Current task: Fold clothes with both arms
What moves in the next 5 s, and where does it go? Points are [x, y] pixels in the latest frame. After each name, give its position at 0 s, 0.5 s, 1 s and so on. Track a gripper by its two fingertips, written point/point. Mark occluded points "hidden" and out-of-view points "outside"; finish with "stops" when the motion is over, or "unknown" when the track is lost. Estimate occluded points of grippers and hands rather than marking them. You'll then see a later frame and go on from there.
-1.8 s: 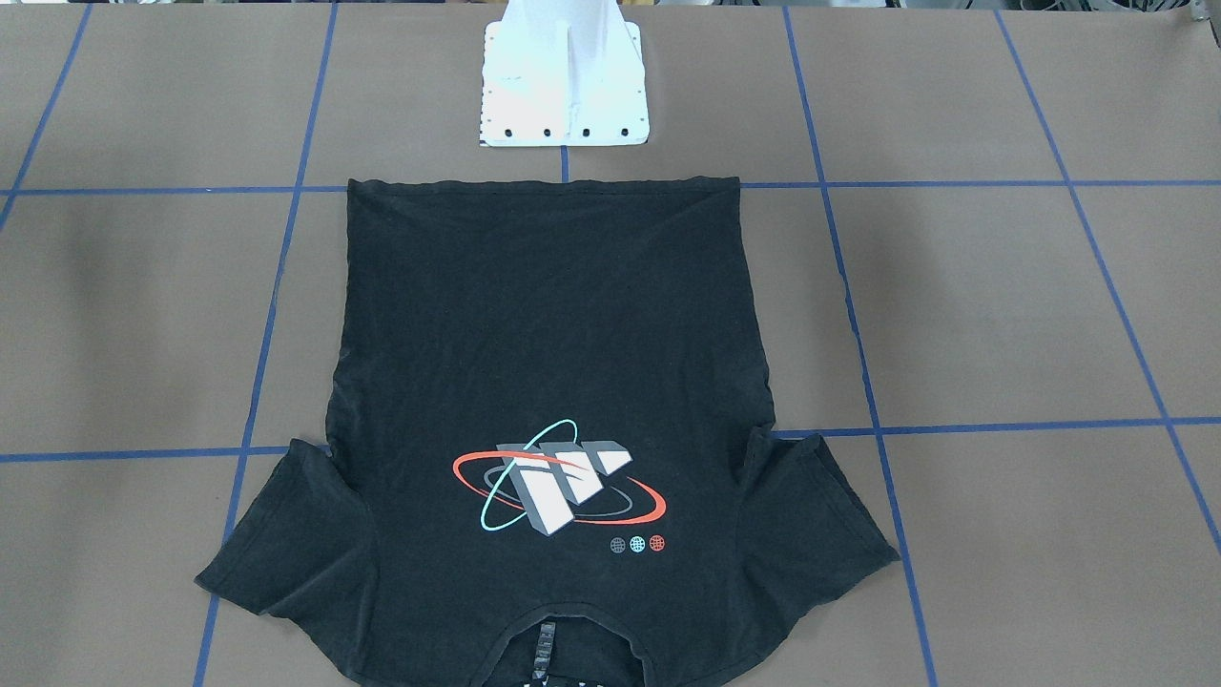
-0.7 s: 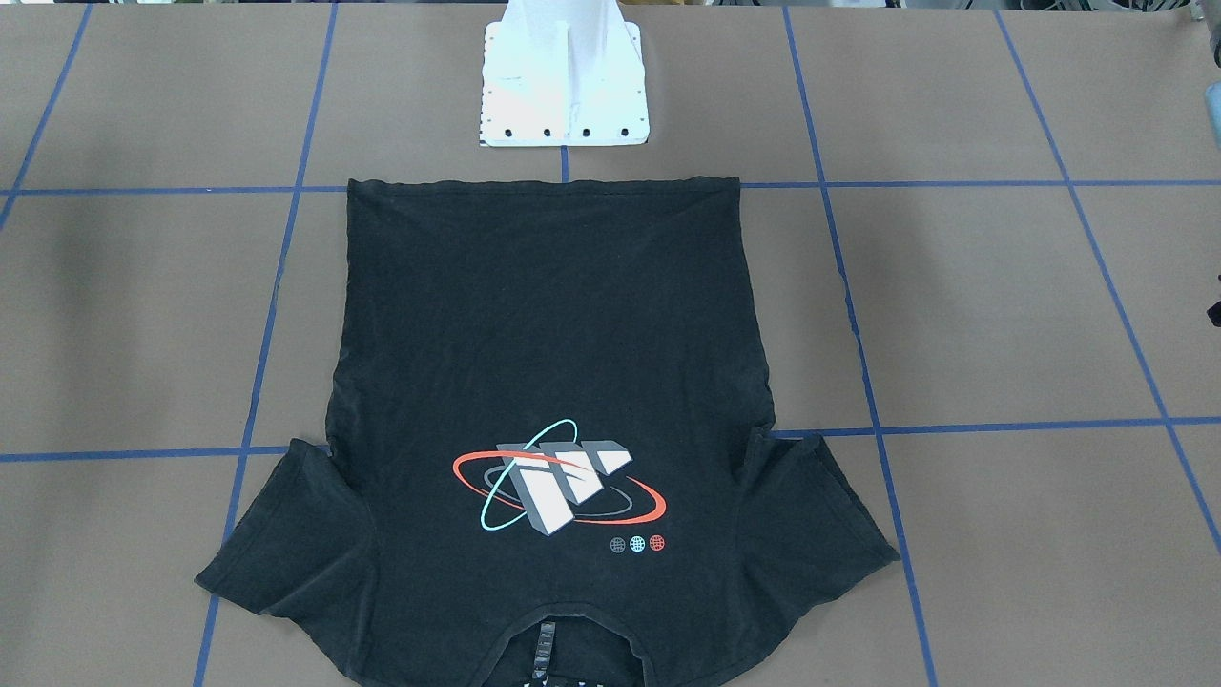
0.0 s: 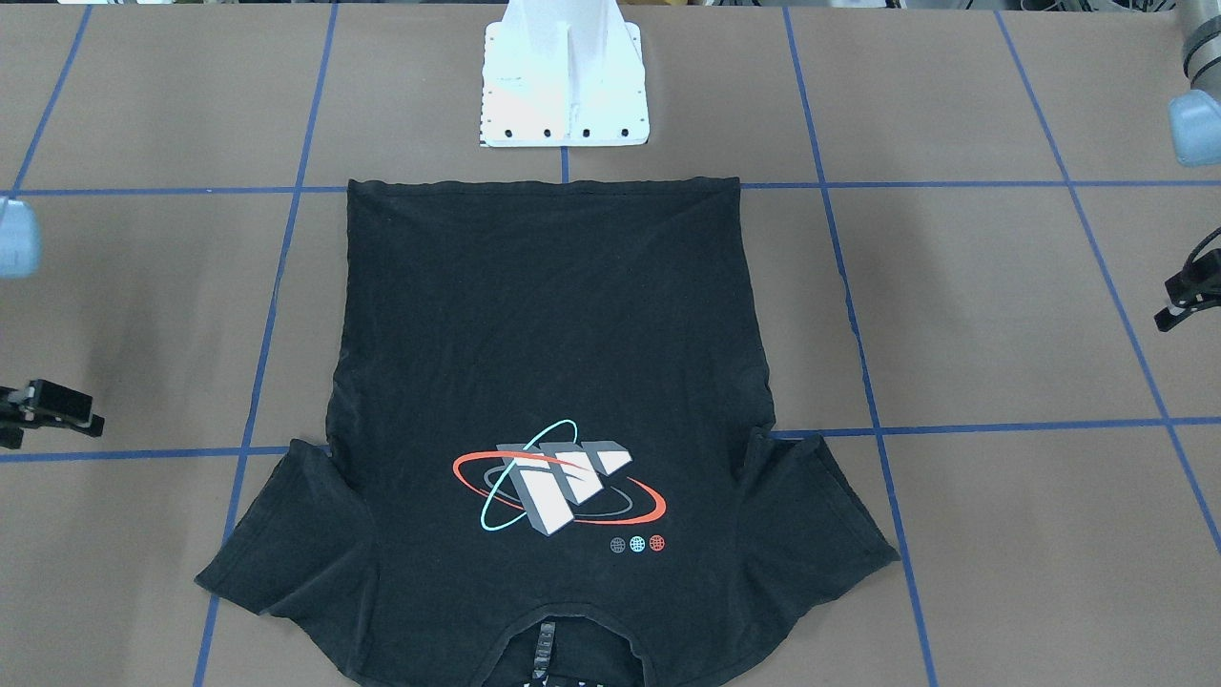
robot's left gripper: outside/[1160, 326] outside/[1149, 329] outside/[1148, 334] outside/[1149, 337] outside/[1147, 338] [1211, 360]/[1137, 340] [1211, 360]/[1136, 340] [1210, 360]/[1136, 341] [1141, 401]/[1069, 375] [1038, 475]/[972, 447] [961, 531]/[901, 501]
robot's right gripper: [96, 431]/[20, 442] [191, 557]/[112, 571] [239, 585]/[164, 599] [239, 588]/[174, 600] [207, 592]/[201, 593] [233, 577]/[233, 577] [374, 541]/[373, 541] [445, 545]/[444, 545] [485, 544]/[450, 541] [424, 440]/[359, 442] [369, 398]/[307, 400]

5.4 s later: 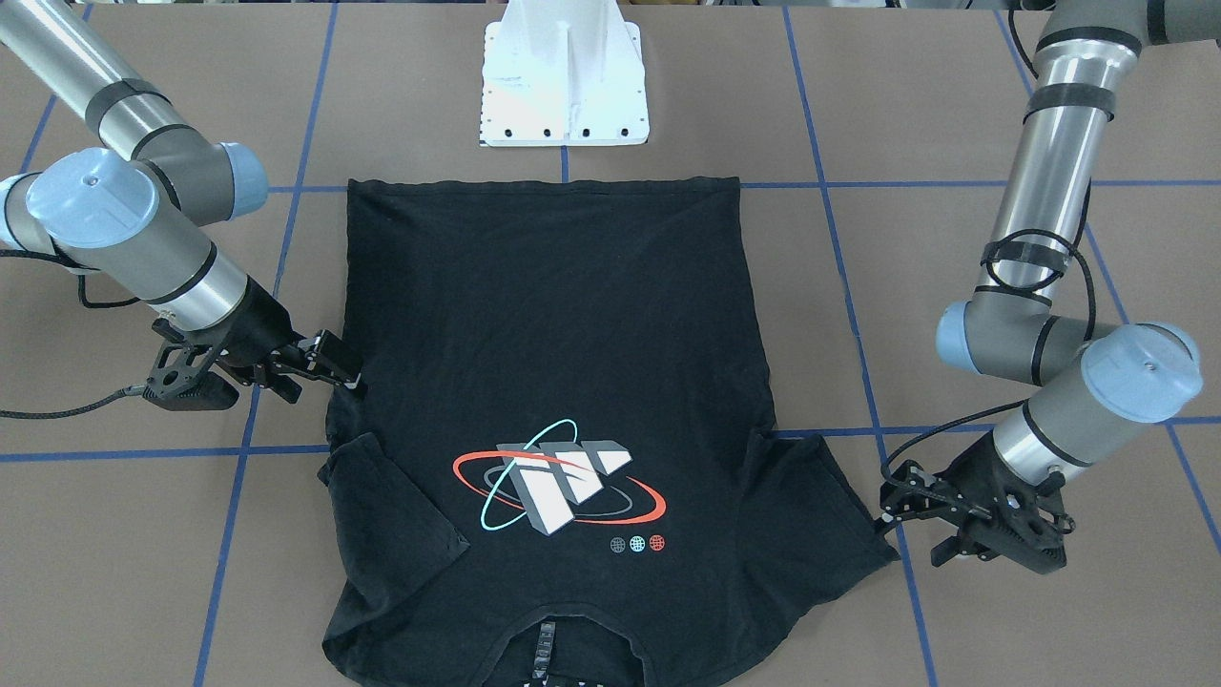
robot's left gripper: [932, 558]/[877, 529] [906, 565]/[858, 541] [891, 566]/[862, 552] [855, 558]/[854, 558] [751, 509]/[750, 508] [707, 536]/[705, 535] [724, 544]/[686, 537] [760, 473]/[696, 453] [765, 451]/[701, 430] [757, 441]/[693, 420] [757, 441]/[693, 420]
robot's right gripper: [363, 400]/[301, 402] [367, 401]/[305, 403] [368, 400]/[306, 402] [371, 397]/[309, 399] [370, 396]/[308, 399] [370, 398]/[308, 401] [381, 399]/[320, 400] [391, 338]/[336, 332] [375, 240]/[328, 230] [377, 207]/[331, 197] [380, 196]/[343, 187]

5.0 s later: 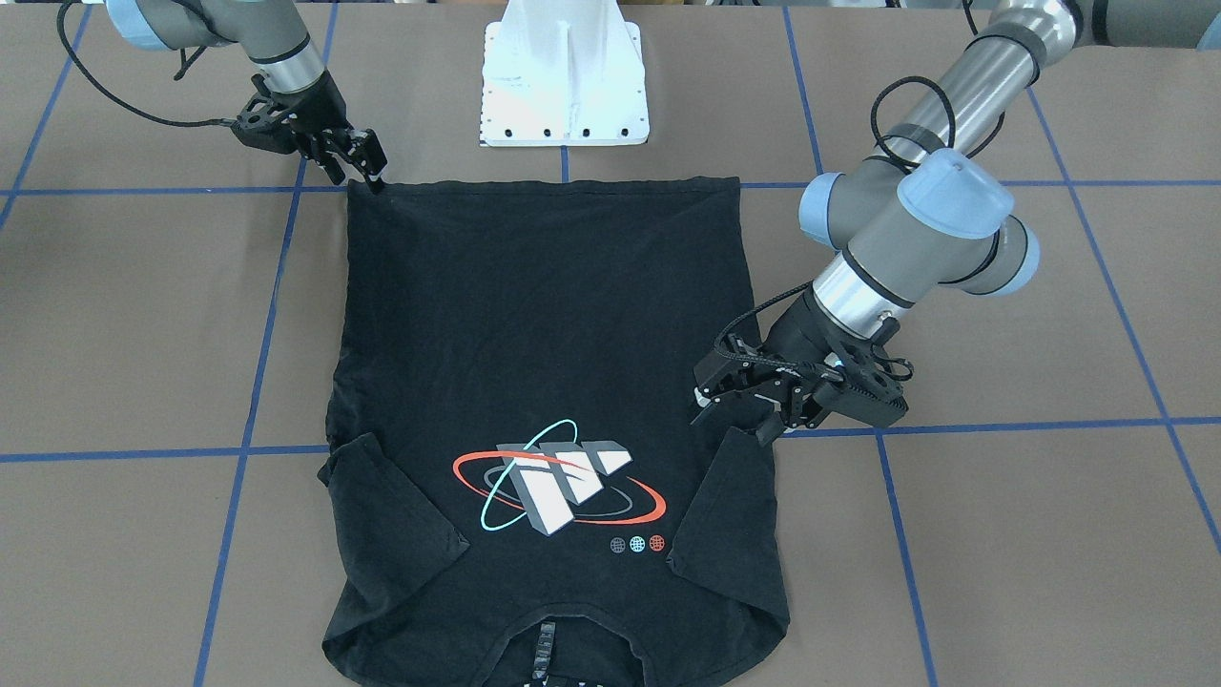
robot's left gripper: [757, 441]/[693, 420] [757, 442]/[693, 421] [757, 441]/[692, 421] [756, 441]/[692, 420] [765, 422]/[703, 405] [799, 334]/[748, 320] [784, 242]/[741, 232] [743, 202]/[703, 202] [737, 185]/[698, 190] [745, 174]/[707, 180] [748, 173]/[712, 178]
robot's right gripper: [380, 196]/[343, 187] [377, 193]/[344, 185] [371, 192]/[347, 186] [358, 186]/[357, 185] [353, 166]/[352, 165] [354, 146]/[353, 146] [356, 137]/[354, 137] stops

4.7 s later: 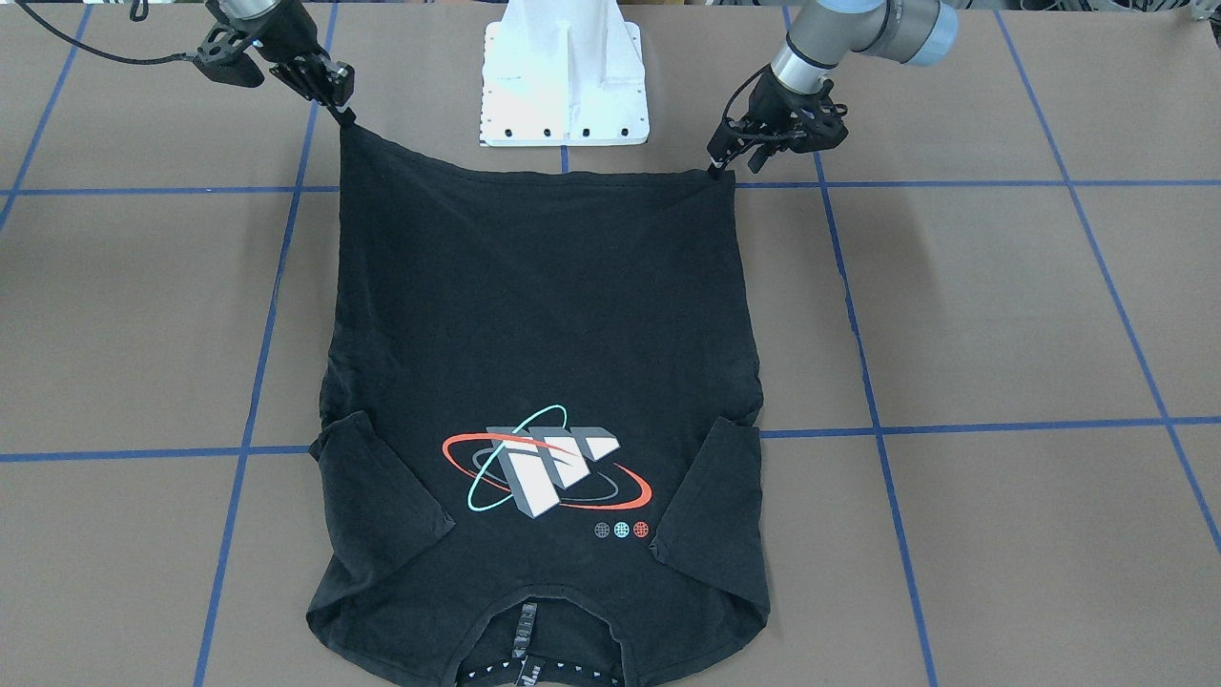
black printed T-shirt: [540, 424] [540, 424] [540, 423] [538, 415] [536, 408] [531, 387] [523, 359] [522, 404] [521, 440] [522, 448] [524, 457]
robot's left gripper: [748, 173]/[712, 178] [746, 173]/[712, 178] [740, 173]/[710, 177] [729, 176]/[716, 178] [719, 168]/[718, 168] [723, 107]/[722, 107] [709, 79]/[708, 79] [714, 190]/[713, 190] [758, 346]/[757, 346] [797, 436]/[796, 437] [784, 486]/[783, 487]
robot's right gripper: [352, 128]/[351, 128] [353, 128]/[351, 128] [352, 128]/[351, 128] [352, 128]/[351, 128] [353, 127]/[352, 126] [338, 80]/[336, 80] [303, 68]/[302, 67] [294, 165]/[292, 164] [259, 316]/[258, 315] [239, 437]/[237, 436] [247, 500]/[245, 499]

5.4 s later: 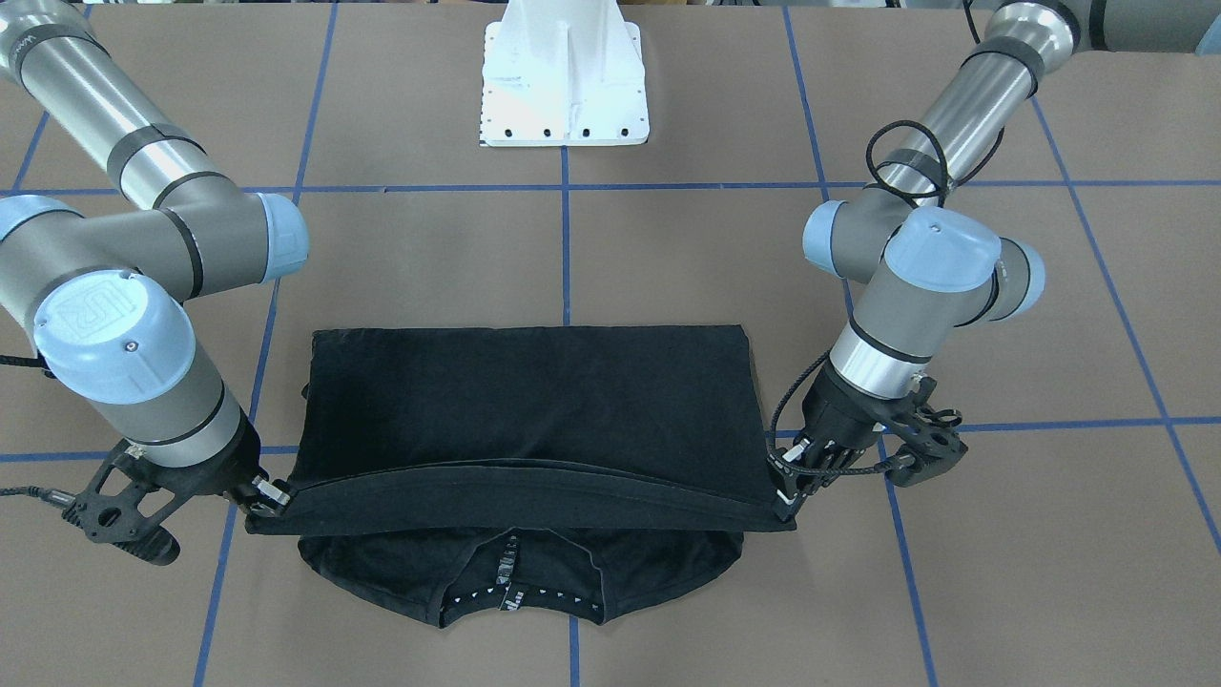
black printed T-shirt: [525, 464] [525, 465] [525, 465] [525, 466] [525, 466] [525, 466] [525, 466] [511, 452] [499, 403] [494, 331] [492, 305]
robot's left gripper: [783, 515]/[781, 515] [806, 529]/[785, 537] [813, 525]/[778, 537] [813, 524]/[778, 537] [810, 524]/[775, 537] [811, 525]/[775, 537] [813, 524]/[777, 536] [812, 523]/[777, 535] [806, 521]/[770, 533] [796, 495]/[760, 503] [800, 429]/[765, 434]
robot's right gripper: [259, 514]/[257, 513] [286, 541]/[260, 528] [313, 505]/[256, 468] [331, 403]/[289, 376] [335, 360]/[296, 338] [344, 341]/[318, 326] [347, 338]/[343, 336] [335, 325]/[335, 325] [342, 232]/[342, 232] [423, 105]/[422, 105] [446, 83]/[414, 75]

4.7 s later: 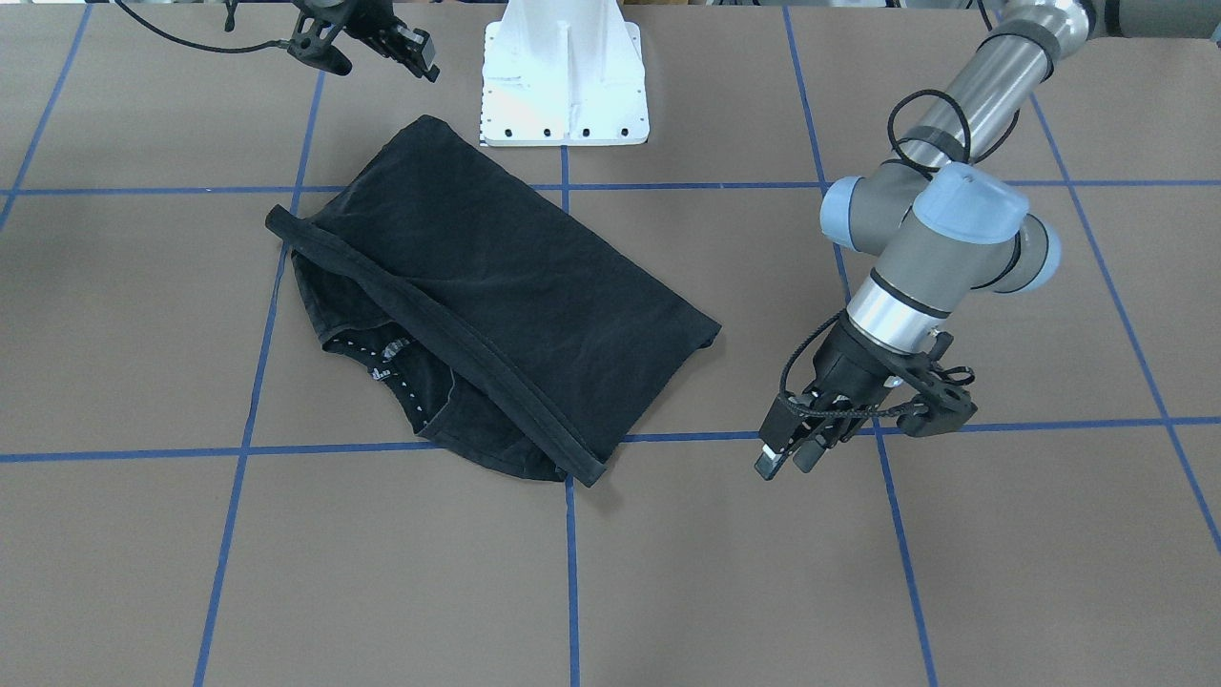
black printed T-shirt: [492, 305] [492, 305] [492, 305] [492, 305] [492, 305] [492, 305] [503, 312] [525, 326] [567, 383] [592, 422] [594, 432]
robot's left gripper: [798, 470]/[762, 476] [787, 394]/[752, 400] [727, 318]/[689, 326] [720, 313]/[683, 322] [720, 320]/[686, 329] [718, 326]/[693, 333] [708, 334]/[708, 334] [741, 365]/[741, 365] [780, 486]/[780, 486] [776, 600]/[776, 600] [785, 621]/[752, 622]
robot's right gripper: [438, 83]/[426, 80] [442, 96]/[404, 85] [419, 139]/[381, 125] [413, 159]/[376, 143] [410, 165]/[373, 149] [409, 165]/[372, 149] [410, 165]/[373, 148] [410, 165]/[373, 148] [407, 168]/[371, 152] [406, 175]/[370, 159] [433, 206]/[398, 189]

